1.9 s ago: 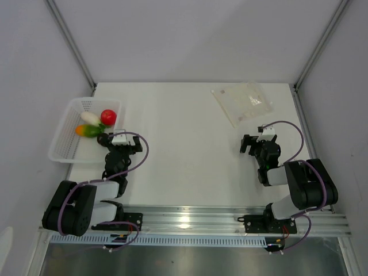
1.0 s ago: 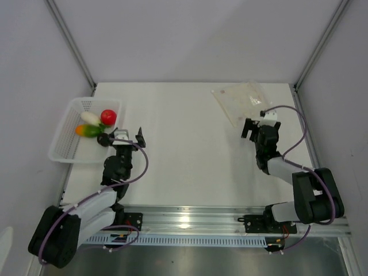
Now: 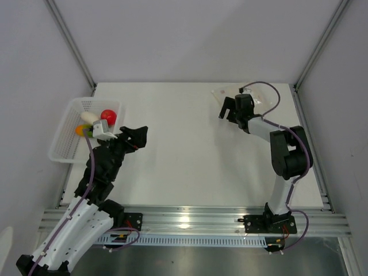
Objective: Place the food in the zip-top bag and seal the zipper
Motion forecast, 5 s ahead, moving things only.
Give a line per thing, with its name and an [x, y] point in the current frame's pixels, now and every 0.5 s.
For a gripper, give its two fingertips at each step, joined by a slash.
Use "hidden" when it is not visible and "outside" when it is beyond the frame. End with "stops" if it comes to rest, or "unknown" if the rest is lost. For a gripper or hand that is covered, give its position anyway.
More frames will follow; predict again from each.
clear zip-top bag: [242, 103] [242, 103] [242, 103] [242, 103] [244, 102] [244, 103] [223, 117] [197, 154] [189, 161] stops
robot's left gripper: [130, 131]/[146, 126] [132, 136]/[148, 131] [134, 136]/[151, 132] [135, 136]/[151, 132] [136, 137]/[152, 132] [137, 138]/[153, 134] [149, 148]/[162, 146] [171, 165]/[182, 166] [174, 168]/[184, 169] [176, 168]/[176, 168] [173, 167]/[173, 167]
robot's right gripper: [222, 114]/[238, 118] [223, 106]/[237, 103] [226, 109]/[237, 105] [223, 111]/[234, 106] [227, 111]/[236, 107] [231, 109]/[231, 109] [217, 122]/[217, 122] [198, 162]/[198, 162] [192, 172]/[192, 172] [200, 162]/[200, 162] [217, 159]/[217, 159]

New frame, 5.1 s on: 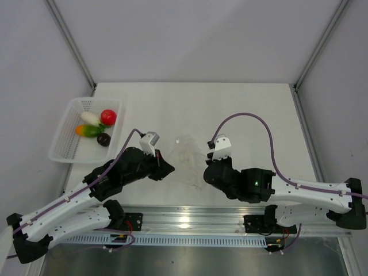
clear zip-top bag: [187, 161] [184, 164] [184, 165] [186, 163] [191, 162] [194, 157] [199, 151] [201, 139] [200, 134] stops
robot's left gripper: [174, 168]/[174, 168] [176, 170]/[176, 170] [177, 170]/[177, 170] [176, 172]/[176, 172] [174, 176]/[174, 176] [176, 172]/[176, 172] [169, 161]/[178, 161] [145, 143]/[164, 142] [111, 138]/[128, 125] [92, 138]/[103, 119] [97, 146]/[105, 128]
robot's right gripper: [210, 161]/[212, 161] [191, 167]/[211, 156] [183, 169]/[203, 156] [198, 159]/[198, 159] [208, 154]/[208, 154] [215, 146]/[215, 146] [212, 141]/[212, 141] [203, 131]/[203, 131] [195, 128]/[195, 128] stops

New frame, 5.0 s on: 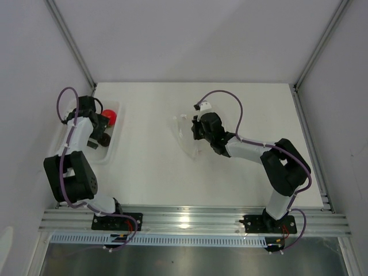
clear zip-top bag: [197, 134] [197, 133] [197, 133] [197, 133] [194, 133] [191, 133] [188, 133] [187, 135] stops
dark purple round fruit: [103, 139] [104, 139] [104, 140] [105, 139] [118, 135] [133, 131] [147, 129] [160, 133] [175, 143] [193, 138] [196, 136]
robot's left gripper: [97, 146]/[105, 128] [99, 148]/[106, 131] [100, 147]/[107, 132] [101, 145]/[106, 134] [97, 141]/[101, 130] [107, 141]/[113, 130] [151, 130]/[159, 127] [163, 133]/[171, 130] [161, 136]/[174, 131] [159, 137]/[173, 131] [147, 127]/[163, 121]
robot's right gripper: [193, 128]/[193, 128] [192, 127]/[192, 127] [192, 127]/[192, 127] [193, 127]/[193, 127] [193, 128]/[193, 128] [190, 128]/[190, 128] [180, 131]/[180, 131] [174, 131]/[174, 131] stops

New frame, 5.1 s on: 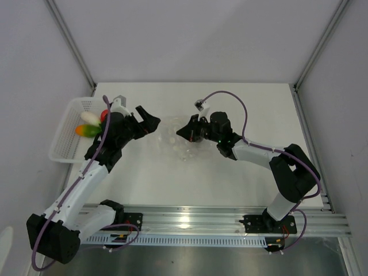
robot's left gripper: [143, 126]/[158, 119] [108, 130]/[117, 113] [98, 127]/[102, 108] [102, 132]/[104, 114] [101, 127]/[103, 110] [101, 124]/[103, 106] [104, 128]/[106, 111] [106, 127]/[108, 111] [108, 125]/[109, 111] [107, 121]/[109, 106] [107, 122]/[109, 107]

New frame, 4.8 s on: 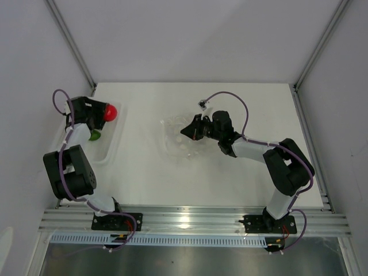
red tomato: [109, 113] [106, 114] [110, 122] stops
robot's left gripper: [105, 119]/[108, 105] [103, 121]/[105, 106] [107, 129]/[109, 115] [105, 130]/[109, 113] [106, 131]/[109, 114] [106, 127]/[109, 110] [104, 122]/[106, 104] [105, 129]/[108, 112] [107, 131]/[110, 113] stops

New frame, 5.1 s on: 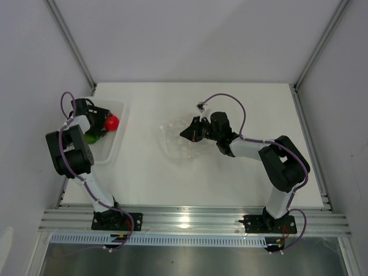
clear zip-top bag: [187, 139] [187, 139] [187, 139] [186, 140] [187, 141] [186, 147] [188, 154] [189, 156] [188, 154] stops
dark purple round fruit: hidden hidden hidden hidden hidden [195, 148] [198, 158] [198, 160] [189, 155] stops
red tomato: [111, 123] [112, 120] [109, 119] [113, 121] [146, 127] [167, 143] [169, 145] [171, 149] [194, 162] [200, 164] [200, 163]
robot's left gripper: [108, 130]/[112, 115] [108, 128]/[111, 114] [106, 125]/[108, 110] [110, 127]/[112, 113] [139, 127]/[147, 121] [162, 142]/[171, 141] [163, 143]/[173, 142] [164, 146]/[176, 146] [156, 143]/[170, 143] [131, 139]/[149, 130] [105, 141]/[117, 124]
robot's right gripper: [181, 134]/[181, 134] [181, 134]/[181, 134] [181, 134]/[181, 134] [181, 134]/[181, 134] [180, 135]/[180, 135] [178, 143]/[178, 143] [180, 146]/[180, 146] [182, 145]/[182, 145] [183, 144]/[183, 144] [188, 145]/[188, 145] [190, 145]/[190, 145]

